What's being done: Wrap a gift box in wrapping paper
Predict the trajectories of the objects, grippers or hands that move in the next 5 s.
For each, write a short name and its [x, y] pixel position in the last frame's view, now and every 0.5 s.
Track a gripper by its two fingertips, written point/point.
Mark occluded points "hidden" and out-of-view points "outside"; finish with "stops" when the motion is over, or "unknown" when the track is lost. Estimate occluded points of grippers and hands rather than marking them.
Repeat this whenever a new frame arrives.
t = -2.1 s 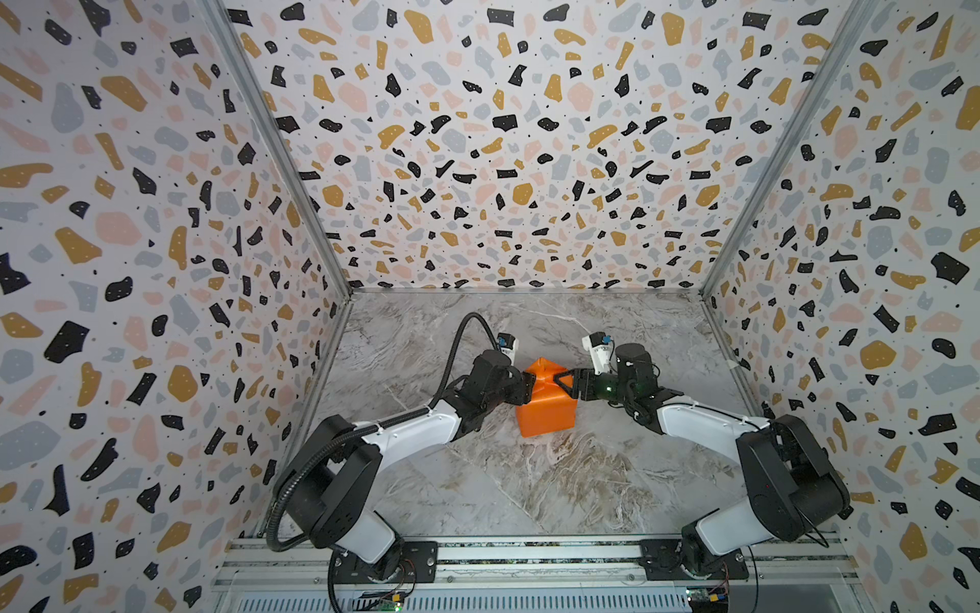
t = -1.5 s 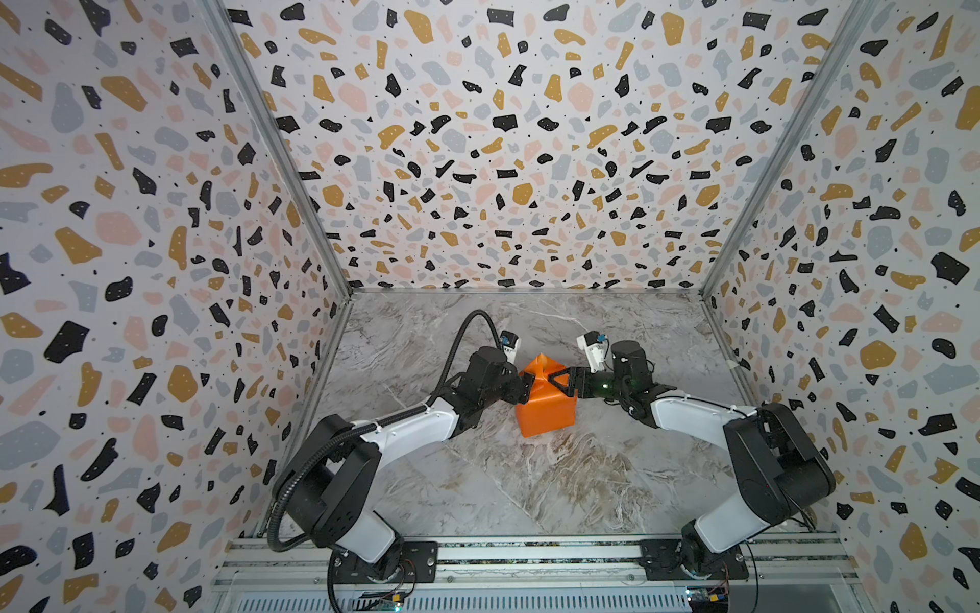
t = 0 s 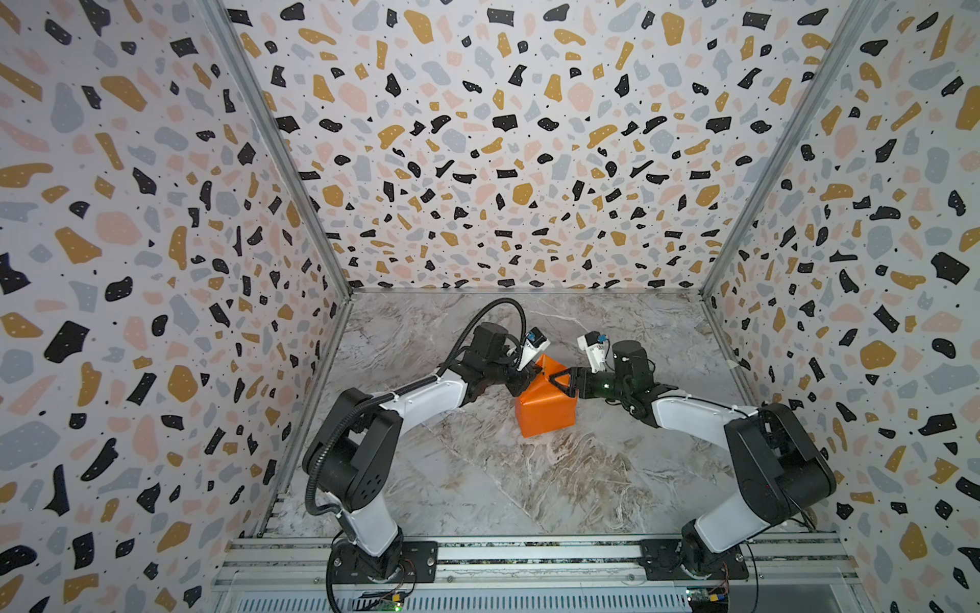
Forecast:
robot's right gripper: [549, 379]/[565, 379] [554, 377]/[573, 374] [591, 350]/[609, 350] [562, 371]/[580, 371] [553, 369]/[570, 368] [555, 371]/[571, 371] [557, 373]/[573, 374] [551, 372]/[568, 373] stops

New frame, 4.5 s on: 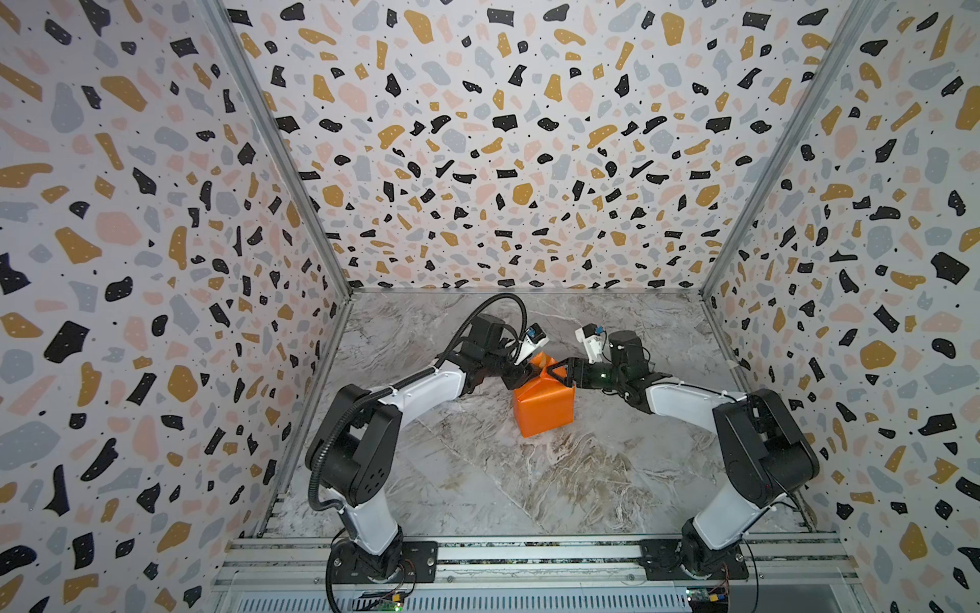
robot's left gripper: [533, 357]/[543, 373] [535, 355]/[545, 372] [528, 351]/[541, 371] [532, 354]/[544, 371] [526, 346]/[540, 365] [509, 355]/[526, 373] [513, 360]/[529, 378] [513, 360]/[529, 378] [516, 358]/[531, 377] [525, 363]/[534, 375] [535, 370]/[536, 374]

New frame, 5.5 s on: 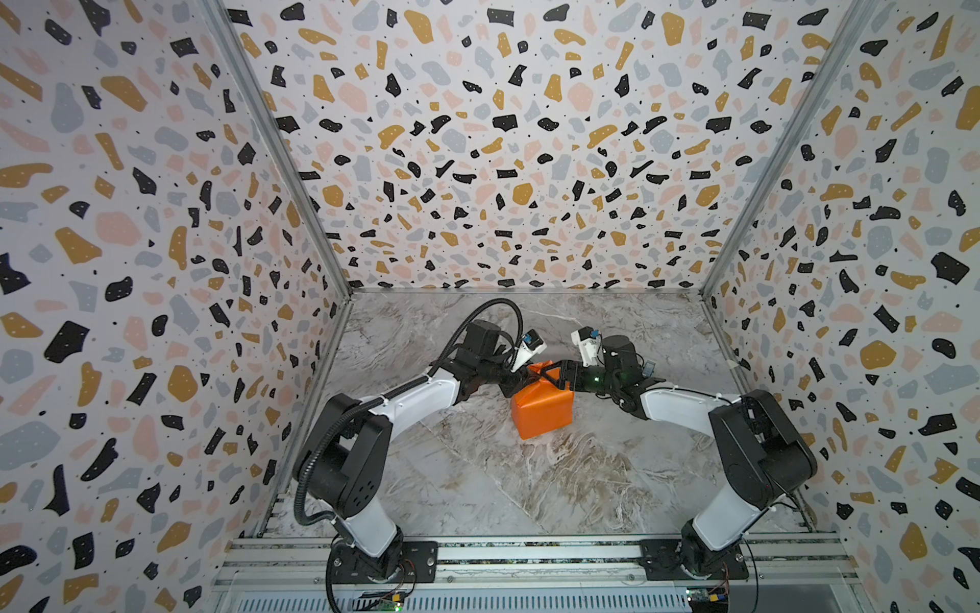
robot's left gripper: [534, 367]/[541, 378] [543, 362]/[548, 369] [546, 362]/[546, 363] [547, 360]/[547, 361] [548, 364]/[548, 364] [549, 374]/[549, 374] [550, 379]/[550, 379] [549, 392]/[550, 392] [549, 392]/[554, 397] [547, 392]/[557, 406] [544, 392]/[557, 410]
robot's right gripper: [541, 372]/[560, 374] [541, 372]/[560, 374] [543, 372]/[561, 375] [549, 371]/[568, 375] [557, 382]/[574, 386] [557, 382]/[575, 386] [558, 383]/[576, 387] [558, 384]/[576, 388] [563, 382]/[582, 387] [554, 371]/[575, 376] [549, 384]/[570, 387]

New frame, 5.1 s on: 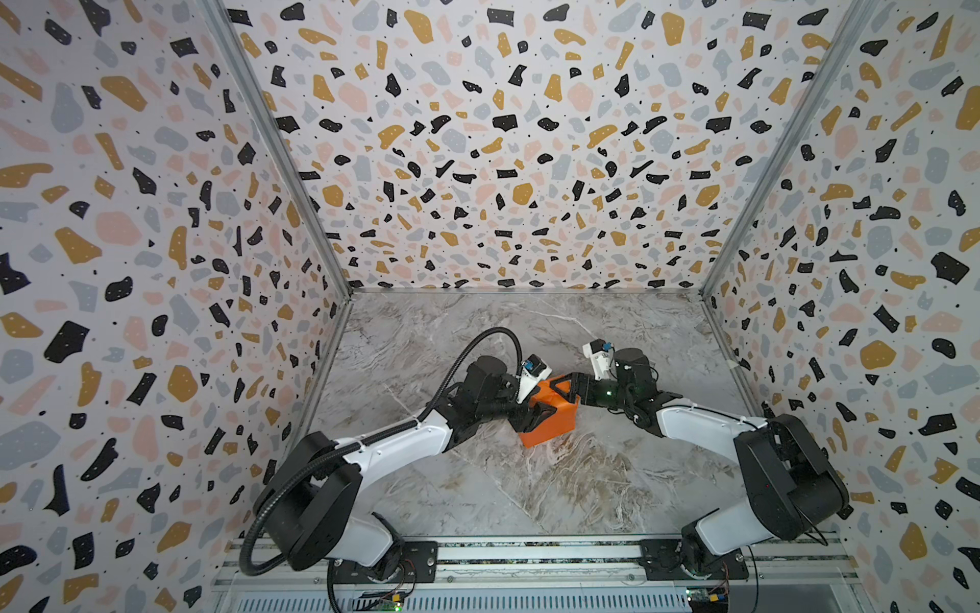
robot's left gripper: [541, 391]/[555, 410] [503, 377]/[532, 386] [510, 390]/[538, 397] stops
robot's right gripper: [551, 385]/[571, 389] [554, 390]/[574, 392] [555, 390]/[575, 392] [552, 391]/[574, 393] [552, 403]/[574, 403] [552, 403]/[574, 403] [554, 380]/[577, 381] [629, 352]/[652, 363] [642, 375]/[657, 385] [639, 379]/[650, 387] [638, 382]/[647, 390]

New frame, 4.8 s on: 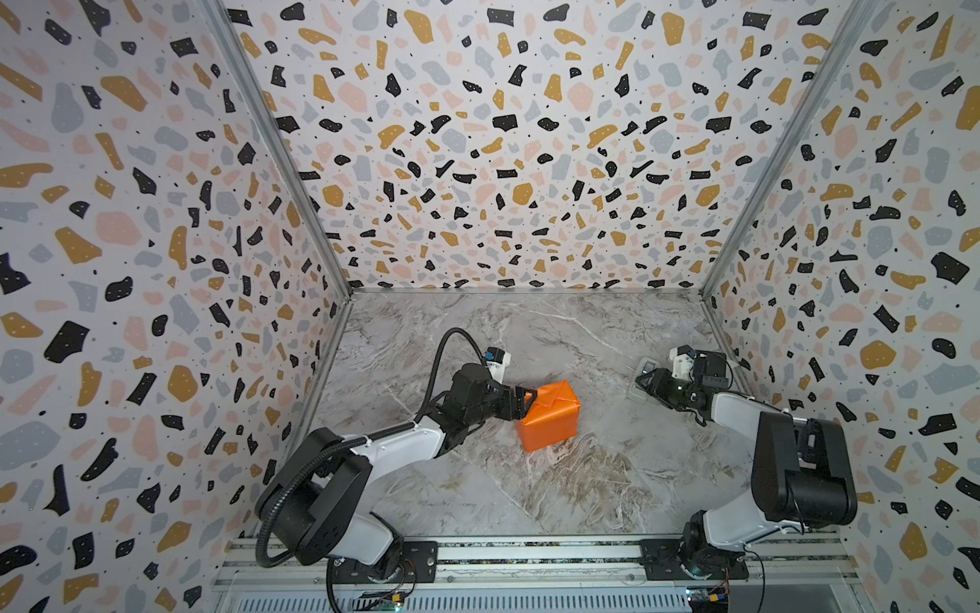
robot's right gripper: [637, 379]/[647, 387] [638, 382]/[645, 388] [638, 379]/[642, 384] [640, 380]/[642, 383] [638, 380]/[638, 380] [636, 383]/[636, 383] [633, 390]/[634, 390] [632, 403]/[632, 403] [637, 409]/[637, 410] [637, 403]/[637, 403] [576, 392]/[576, 392]

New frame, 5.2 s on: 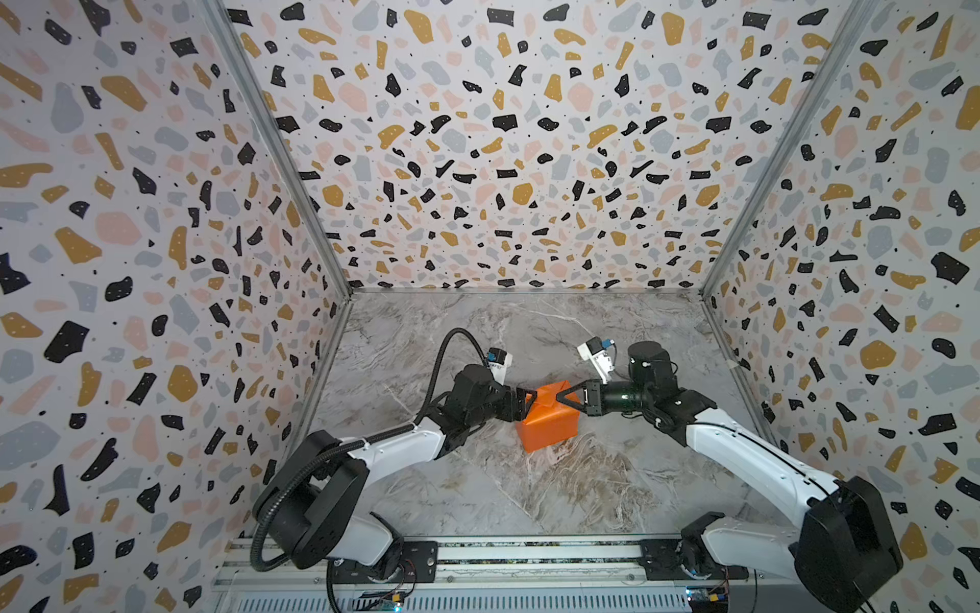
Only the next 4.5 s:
robot's right gripper: [558, 397]/[558, 397] [549, 403]/[549, 403] [548, 406]/[549, 406] [547, 406]/[547, 406] [546, 404]/[546, 404] [546, 406]/[550, 402] [547, 410]/[556, 401] [551, 416]/[566, 401] [544, 410]/[548, 405] [544, 404]/[546, 402]

